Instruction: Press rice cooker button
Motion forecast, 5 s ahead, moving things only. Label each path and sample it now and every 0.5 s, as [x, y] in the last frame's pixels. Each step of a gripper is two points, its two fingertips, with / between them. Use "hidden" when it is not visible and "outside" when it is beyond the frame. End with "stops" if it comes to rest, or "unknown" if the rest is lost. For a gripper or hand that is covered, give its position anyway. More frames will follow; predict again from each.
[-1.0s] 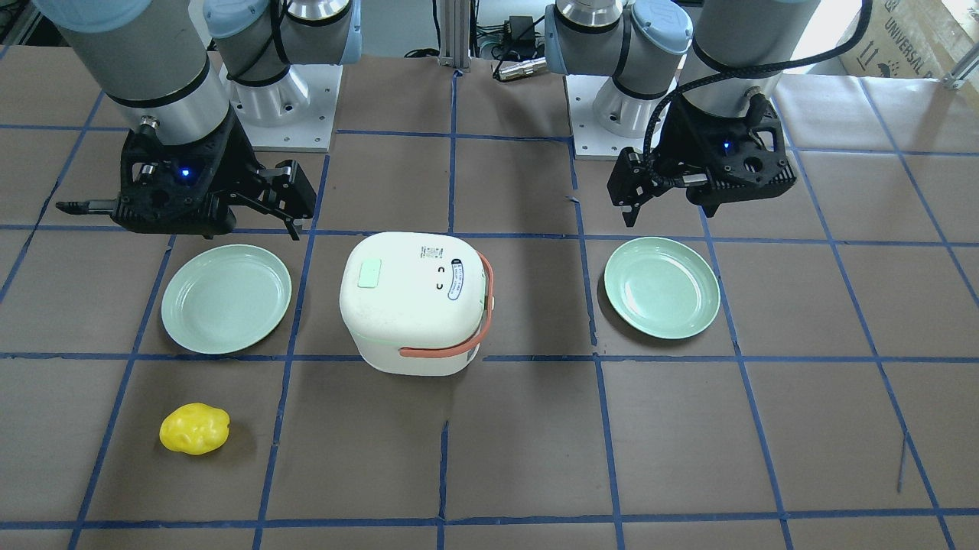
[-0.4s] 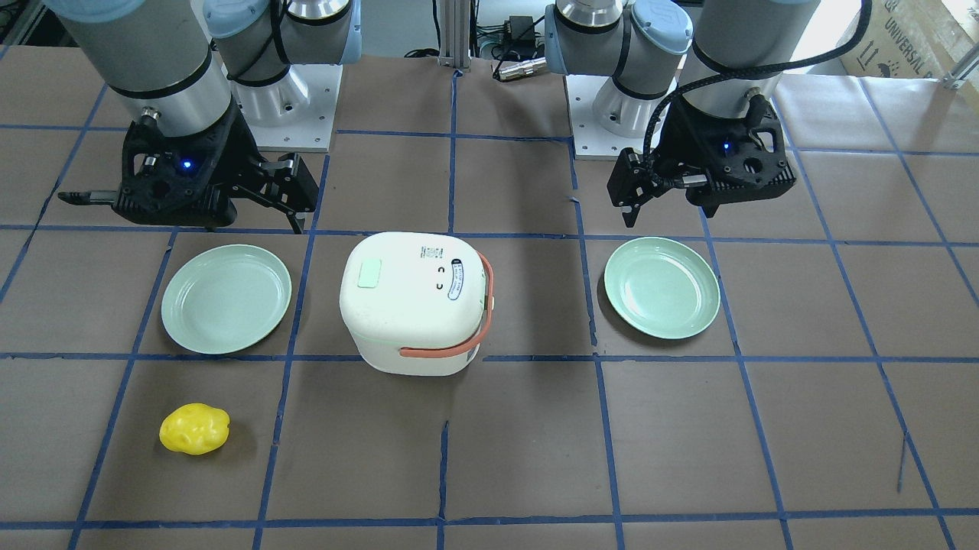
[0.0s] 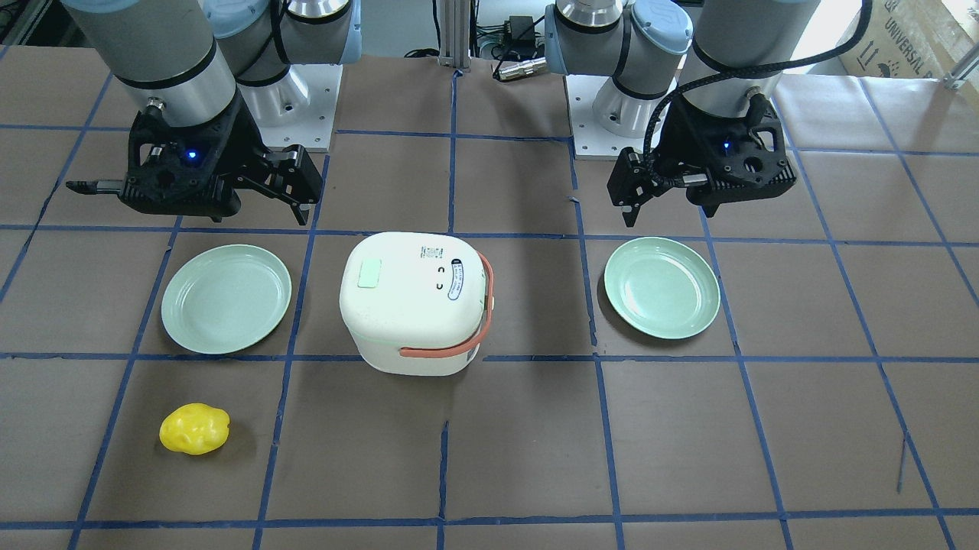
robot's right gripper: [301, 220]/[223, 216] [305, 218]/[229, 214] [320, 224]/[263, 221] [338, 226]/[326, 225] [378, 241]/[373, 241] [383, 254]/[383, 254] [374, 267]/[374, 267] stops

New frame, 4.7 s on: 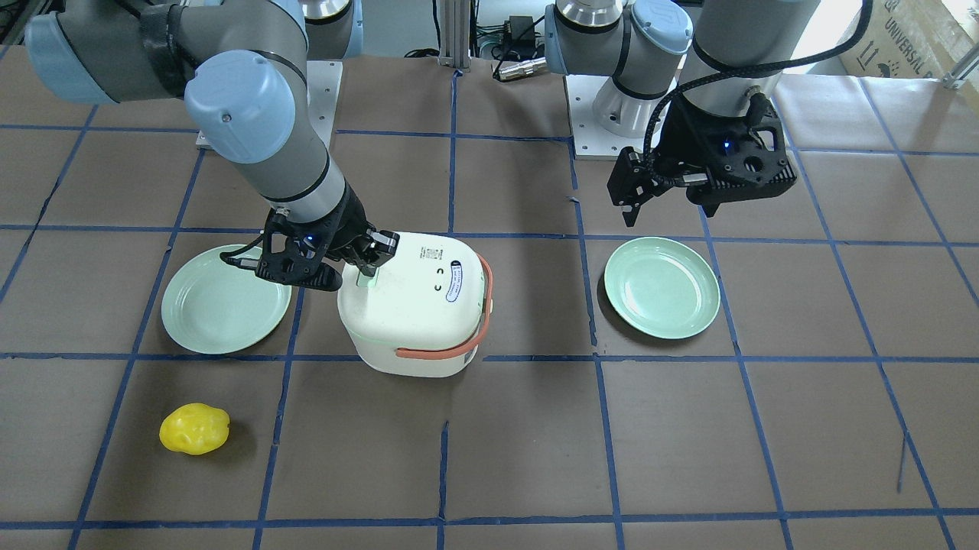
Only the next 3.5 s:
robot's right gripper: [369, 271]/[368, 271] [367, 258]/[365, 257] [349, 221]/[344, 220] [325, 214]/[312, 212] [305, 221]/[233, 212] [277, 205]/[199, 199] [273, 187]/[194, 182] [271, 186]/[192, 181]

